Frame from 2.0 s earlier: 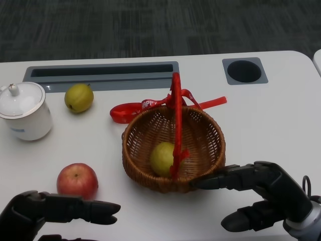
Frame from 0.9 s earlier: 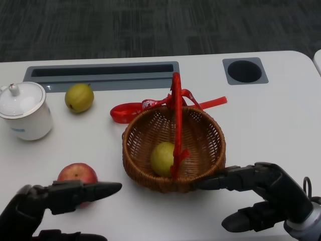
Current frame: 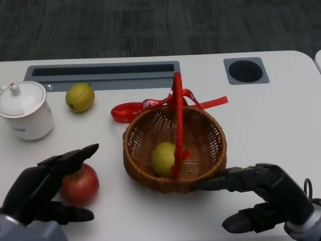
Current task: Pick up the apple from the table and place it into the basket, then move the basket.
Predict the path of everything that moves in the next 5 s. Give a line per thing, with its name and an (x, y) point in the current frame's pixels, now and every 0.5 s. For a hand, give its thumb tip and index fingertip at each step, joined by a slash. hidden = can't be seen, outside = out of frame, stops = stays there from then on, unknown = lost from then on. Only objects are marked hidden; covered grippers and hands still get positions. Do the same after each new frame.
red apple: (78, 185) (77, 168) (83, 178) (90, 156) (110, 134) (147, 110) (157, 133) (147, 142) (140, 132) (135, 125) (134, 129)
wicker basket with red handle: (174, 145) (174, 145) (174, 145) (174, 145) (174, 145) (174, 145) (174, 145) (172, 144) (159, 131) (148, 121) (149, 121)
yellow-green pear: (166, 159) (166, 159) (166, 159) (166, 159) (166, 159) (166, 159) (166, 160) (165, 158) (154, 146) (145, 137) (145, 137)
left robot hand: (92, 215)/(97, 146) (96, 193)/(91, 131) (105, 201)/(98, 145) (115, 178)/(104, 124) (136, 157)/(125, 101) (171, 139)/(166, 78) (176, 156)/(178, 104) (172, 161)/(171, 84) (145, 167)/(145, 81) (122, 175)/(123, 83) (111, 186)/(118, 102)
right robot hand: (224, 225)/(193, 186) (226, 228)/(195, 188) (227, 230)/(195, 191) (226, 231)/(194, 191) (225, 232)/(192, 192) (223, 233)/(191, 193) (225, 235)/(193, 194) (227, 234)/(194, 193) (237, 217)/(206, 175) (244, 199)/(214, 157) (240, 182)/(211, 142)

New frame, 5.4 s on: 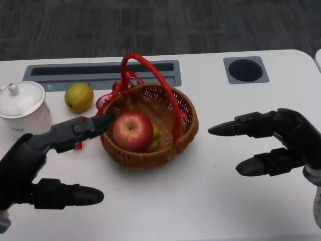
red apple: (133, 132) (133, 132) (133, 132) (133, 132) (133, 132) (133, 132) (132, 135) (124, 146) (123, 143) (122, 138) (127, 136)
wicker basket with red handle: (149, 121) (149, 121) (149, 121) (149, 121) (149, 121) (149, 121) (145, 124) (135, 131) (136, 131) (138, 129) (142, 126)
yellow-green pear: (145, 138) (145, 138) (145, 138) (145, 138) (145, 138) (145, 138) (143, 140) (134, 148) (136, 147) (137, 144) (141, 140)
left robot hand: (102, 196)/(113, 117) (93, 204)/(104, 126) (95, 217)/(109, 144) (94, 222)/(108, 151) (96, 232)/(111, 160) (100, 239)/(113, 165) (105, 240)/(115, 167) (110, 236)/(116, 163) (110, 235)/(116, 162) (111, 233)/(116, 160) (112, 232)/(115, 159)
right robot hand: (237, 169)/(209, 131) (216, 143)/(185, 100) (203, 126)/(172, 82) (201, 111)/(177, 60) (196, 128)/(169, 80) (199, 145)/(164, 103) (207, 148)/(165, 117) (202, 148)/(155, 129) (195, 151)/(153, 133) (190, 154)/(155, 139) (191, 160)/(166, 148)

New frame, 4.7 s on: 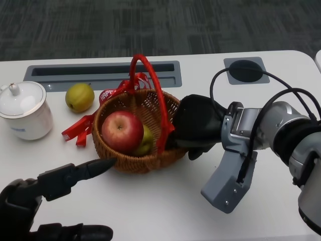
red apple: (122, 132) (129, 140) (146, 117) (180, 85) (234, 65) (239, 66) (244, 66) (250, 67) (253, 68) (253, 69) (250, 69)
wicker basket with red handle: (141, 126) (143, 127) (159, 109) (200, 88) (253, 78) (259, 79) (264, 81) (270, 83) stops
yellow-green pear: (138, 140) (142, 140) (157, 122) (202, 103) (247, 86) hidden hidden hidden hidden (267, 91) (264, 91)
left robot hand: (111, 233)/(116, 160) (113, 230)/(114, 158) (107, 234)/(105, 162) (101, 240)/(101, 209) (93, 240)/(92, 234) (100, 240)/(101, 225) (106, 240)/(110, 216) (113, 240)/(118, 207) (115, 240)/(122, 203) (112, 240)/(120, 190) (105, 237)/(113, 166)
right robot hand: (191, 157)/(165, 144) (191, 163)/(168, 150) (197, 151)/(173, 131) (226, 128)/(202, 106) (270, 111)/(248, 92) (261, 109)/(246, 80) (252, 106)/(243, 68) (243, 103)/(241, 56) (267, 114)/(267, 69) (277, 135)/(273, 85) (257, 171)/(245, 108)

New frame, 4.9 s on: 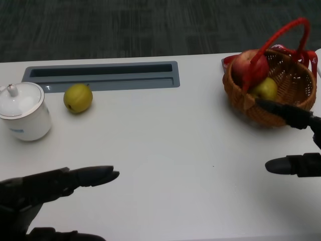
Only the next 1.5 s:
left robot hand: (104, 240)/(112, 169) (108, 221)/(118, 155) (105, 215)/(115, 152) (103, 214)/(113, 151)
right robot hand: (267, 166)/(256, 101) (219, 192)/(201, 139) (200, 206)/(176, 155) (202, 206)/(177, 153)

